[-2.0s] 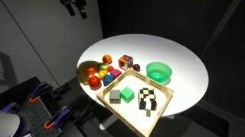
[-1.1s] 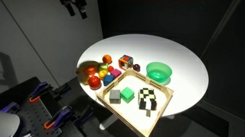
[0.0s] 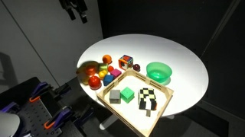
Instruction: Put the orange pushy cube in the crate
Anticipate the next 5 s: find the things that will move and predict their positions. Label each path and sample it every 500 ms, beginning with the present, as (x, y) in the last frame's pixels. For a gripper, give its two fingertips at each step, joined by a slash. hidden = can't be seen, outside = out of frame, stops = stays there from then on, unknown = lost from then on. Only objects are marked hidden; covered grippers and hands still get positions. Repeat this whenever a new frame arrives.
gripper: (85, 23)/(74, 20) (84, 36)/(73, 30) (84, 46)/(74, 39) (88, 51)/(78, 43) (101, 48)/(91, 42) (98, 47)/(85, 42) (97, 47)/(84, 42) (105, 42)/(92, 37) (113, 39)/(99, 34) (118, 44)/(105, 39) (121, 49)/(109, 43)

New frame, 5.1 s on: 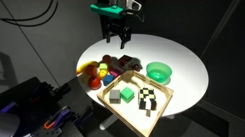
gripper: (122, 49)/(109, 43) (122, 48)/(109, 43) (122, 48)/(109, 43) (122, 52)/(110, 46) (131, 55)/(119, 51) (131, 58)/(120, 54) (133, 57)/(122, 53) (133, 55)/(122, 52) (131, 53)/(121, 50) (131, 56)/(121, 52) (135, 54)/(125, 52)

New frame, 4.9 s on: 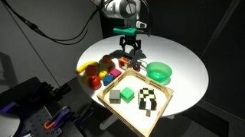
orange multicolored plush cube: (125, 63) (125, 63) (125, 63) (125, 63) (125, 63) (125, 63) (125, 64) (125, 63) (126, 61) (127, 55) (129, 56)
gripper: (135, 55)/(124, 52) (135, 56)/(124, 53) (133, 56)/(123, 54) (131, 59)/(121, 56) (130, 61)/(120, 58) (129, 63)/(120, 60) (127, 63)/(122, 61) (127, 62)/(122, 61) (127, 59)/(123, 58) (128, 53)/(124, 52) (129, 55)/(125, 54)

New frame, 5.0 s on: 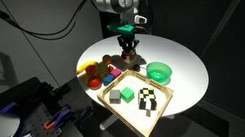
orange multicolored plush cube: (129, 56) (129, 59) (129, 63) (128, 68) (126, 73) (126, 76) (126, 77) (126, 79) (128, 79) stops
gripper: (129, 55)/(125, 54) (130, 58)/(126, 56) (129, 61)/(125, 59) (128, 67)/(124, 64) (125, 72)/(121, 69) (125, 76)/(121, 73) (128, 77)/(121, 72) (130, 78)/(119, 69) (130, 76)/(119, 67) (131, 66)/(120, 59) (130, 60)/(117, 54)

